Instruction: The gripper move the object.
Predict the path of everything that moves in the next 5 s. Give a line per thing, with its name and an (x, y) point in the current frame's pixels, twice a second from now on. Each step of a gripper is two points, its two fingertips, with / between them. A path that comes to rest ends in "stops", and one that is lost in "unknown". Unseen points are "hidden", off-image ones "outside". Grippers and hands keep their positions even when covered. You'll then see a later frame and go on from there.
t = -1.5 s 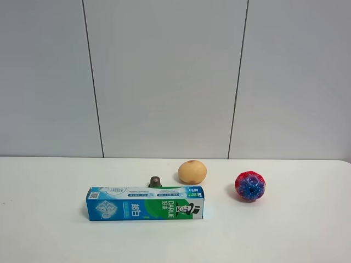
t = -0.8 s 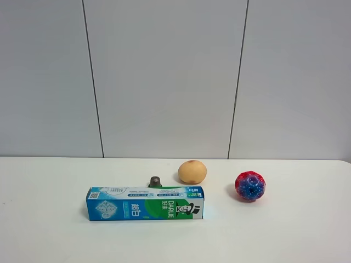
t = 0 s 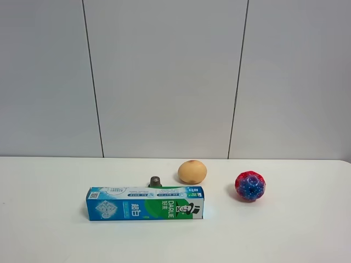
blue and green toothpaste box: (145, 203) (145, 203) (145, 203) (145, 203) (145, 203) (145, 203) (147, 185) (152, 139) (155, 115) (156, 124) (156, 140)
black robot gripper: outside outside outside (141, 199)/(141, 185) (143, 216)/(143, 201) (142, 223)/(143, 209) (144, 203)/(144, 192) (147, 153)/(148, 144) (151, 126)/(150, 120) (153, 134)/(152, 129) (153, 150)/(153, 145)

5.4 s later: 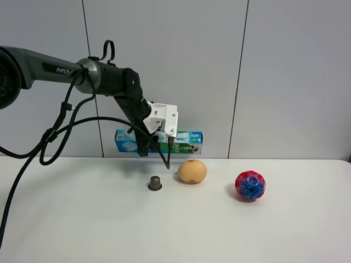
blue and green toothpaste box: (159, 142) (160, 144) (159, 148) (159, 152) stops
black robot gripper: (154, 151)/(154, 146) (156, 153)/(156, 148) (158, 138)/(158, 133) (160, 122)/(159, 117) (147, 83)/(146, 79) (114, 23)/(113, 19) outside outside outside outside outside

